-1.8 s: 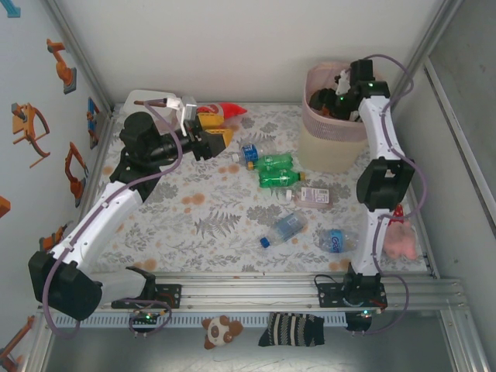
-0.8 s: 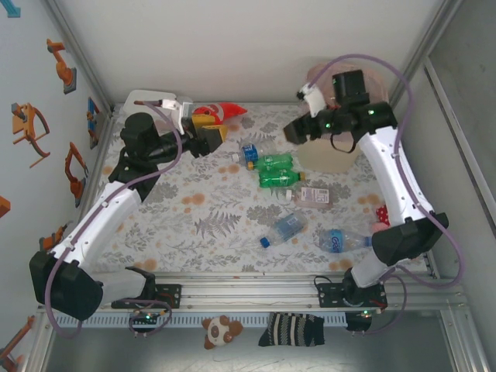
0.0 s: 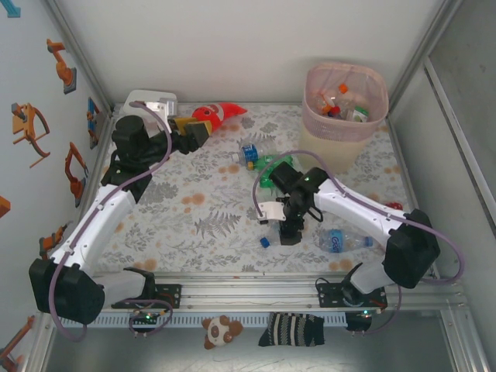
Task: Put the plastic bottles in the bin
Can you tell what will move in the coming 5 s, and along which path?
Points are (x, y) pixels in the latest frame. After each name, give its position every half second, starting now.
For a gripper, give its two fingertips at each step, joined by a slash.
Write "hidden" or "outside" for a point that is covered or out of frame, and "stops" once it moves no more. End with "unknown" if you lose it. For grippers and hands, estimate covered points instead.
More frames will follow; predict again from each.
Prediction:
clear bottle with blue cap: (284, 229) (284, 228) (284, 228) (282, 227) (281, 226) (278, 210) (281, 164) (308, 102) (346, 89) (360, 99) (356, 105)
robot's left gripper: (197, 120)/(210, 126) (192, 123)/(206, 126) (188, 125)/(201, 126) (186, 124)/(199, 125) (186, 123)/(199, 124) (186, 123)/(199, 123) (186, 123)/(199, 124) (186, 123)/(199, 124) (186, 123)/(198, 124) (193, 129)/(204, 129) (195, 130)/(205, 130)
robot's right gripper: (283, 240)/(280, 216) (282, 244)/(279, 218) (282, 244)/(280, 226) (277, 234)/(280, 214) (280, 233)/(282, 217) (275, 223)/(279, 210) (270, 167)/(280, 156) (296, 104)/(309, 99) (345, 80)/(358, 82) (353, 101)/(366, 102) (348, 107)/(360, 109)

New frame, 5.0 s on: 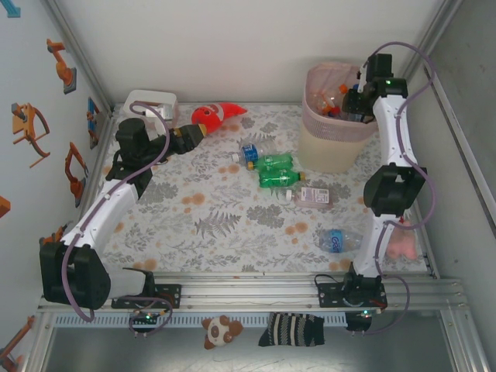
blue-label bottle with white cap: (255, 151) (255, 151) (255, 151) (255, 151) (255, 151) (255, 151) (254, 150) (252, 146) (243, 125) (243, 129) (244, 140)
robot's left gripper: (195, 130)/(205, 130) (195, 130)/(205, 130) (206, 133)/(216, 132) (218, 150)/(227, 140) (226, 166)/(228, 149) (237, 162)/(237, 147) (237, 161)/(237, 151) (235, 155)/(235, 149) (222, 126)/(224, 119) (215, 105)/(220, 103) (225, 120)/(227, 126)
robot's right gripper: (347, 107)/(360, 109) (345, 108)/(364, 111) (356, 90)/(378, 94) (353, 97)/(375, 101) (352, 97)/(373, 101) (353, 96)/(374, 100) (354, 97)/(376, 101) (357, 95)/(379, 99) (344, 99)/(364, 102) (307, 109)/(322, 105) (270, 146)/(276, 126)

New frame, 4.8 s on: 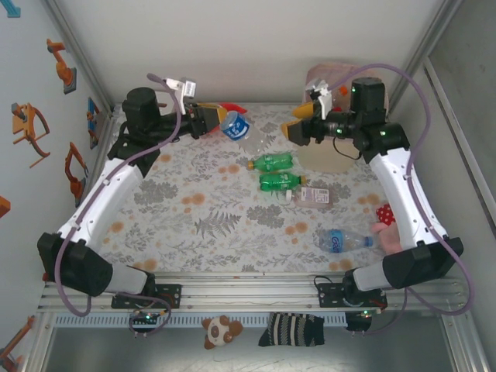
blue-label bottle with white cap: (243, 132) (246, 152) (248, 165) (247, 166) (252, 157) (283, 112) (319, 80) (327, 88) (319, 102) (324, 108) (330, 111)
robot's left gripper: (221, 110)/(225, 113) (229, 132)/(230, 140) (231, 145)/(230, 154) (232, 146)/(231, 155) (229, 137)/(231, 159) (226, 132)/(230, 153) (228, 126)/(234, 144) (228, 126)/(237, 136) (210, 136)/(221, 133) (213, 142)/(224, 136) (224, 150)/(234, 143)
robot's right gripper: (281, 127)/(292, 115) (261, 173)/(262, 146) (254, 187)/(250, 161) (253, 185)/(250, 169) (255, 181)/(253, 166) (275, 134)/(283, 123) (321, 81)/(334, 83) (316, 97)/(327, 102) (308, 112)/(323, 119) (311, 107)/(329, 114) (320, 93)/(340, 99)

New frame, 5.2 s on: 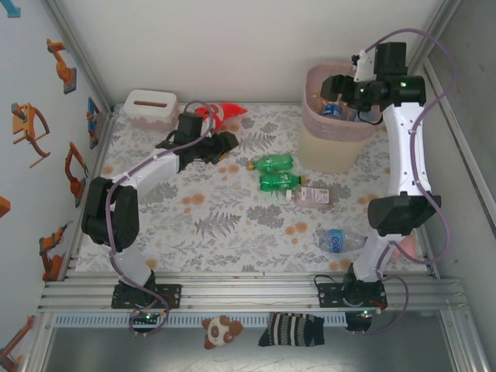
light green bottle with yellow cap: (271, 163) (271, 163) (271, 163) (271, 163) (271, 164) (271, 164) (270, 164) (266, 158) (258, 141) (254, 143) (258, 161)
robot's left gripper: (230, 152)/(239, 145) (242, 164)/(247, 153) (250, 170)/(253, 157) (253, 167)/(254, 156) (252, 167)/(254, 156) (252, 167)/(254, 157) (249, 164)/(250, 158) (245, 159)/(247, 154) (235, 128)/(238, 124) (235, 118)/(239, 120) (243, 133)/(244, 140)
robot's right gripper: (322, 93)/(343, 99) (326, 97)/(347, 103) (326, 100)/(347, 106) (328, 99)/(349, 105) (329, 99)/(350, 105) (329, 100)/(351, 105) (329, 100)/(351, 105) (329, 103)/(350, 108) (324, 109)/(344, 111) (295, 122)/(309, 115) (265, 160)/(269, 139)

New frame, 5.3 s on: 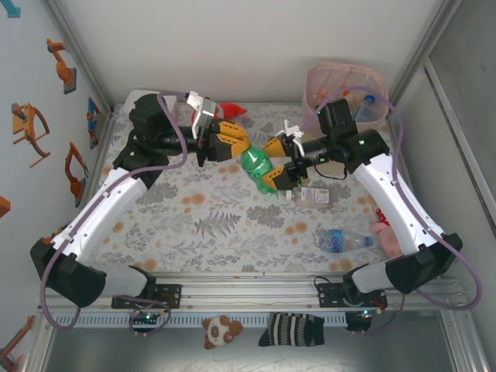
light green bottle with yellow cap: (258, 167) (258, 170) (258, 170) (260, 161) (286, 133) (312, 105) (323, 93) (317, 101) stops
robot's left gripper: (245, 139)/(244, 147) (246, 143)/(244, 151) (246, 142)/(245, 150) (228, 121)/(233, 141) (221, 117)/(229, 135) (225, 117)/(233, 134) (229, 120)/(237, 134) (229, 119)/(237, 133) (230, 122)/(239, 132) (253, 146)/(261, 157) (259, 160)/(267, 180)
robot's right gripper: (263, 180)/(261, 157) (264, 191)/(259, 172) (262, 191)/(258, 176) (263, 182)/(262, 169) (295, 111)/(306, 107) (322, 90)/(334, 94) (312, 105)/(323, 110) (309, 106)/(325, 113) (317, 98)/(334, 105) (324, 106)/(343, 112) (332, 114)/(353, 119)

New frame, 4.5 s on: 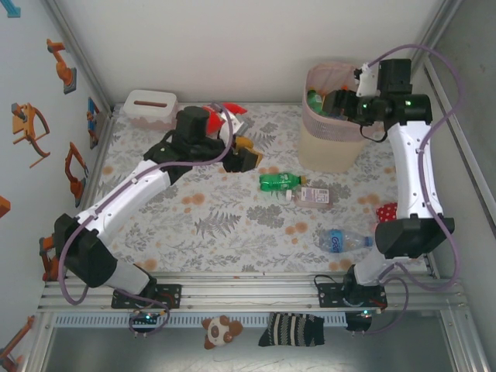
dark green bottle with yellow cap: (281, 181) (281, 181) (281, 181) (281, 181) (277, 177) (275, 164) (279, 150) (275, 145) (272, 143) (273, 145) (275, 146)
robot's left gripper: (253, 146)/(261, 158) (260, 160)/(267, 180) (271, 167)/(275, 187) (271, 179)/(274, 196) (265, 178)/(268, 191) (260, 164)/(267, 178) (272, 153)/(278, 168) (271, 154)/(273, 171) (273, 150)/(273, 168) (274, 152)/(273, 171) (276, 155)/(275, 173)
robot's right gripper: (324, 106)/(343, 112) (332, 114)/(353, 119) (337, 115)/(358, 120) (337, 115)/(359, 119) (337, 115)/(358, 119) (330, 119)/(347, 122) (309, 121)/(323, 118) (291, 124)/(300, 109) (281, 128)/(285, 114) (283, 121)/(290, 109) (284, 118)/(289, 110)

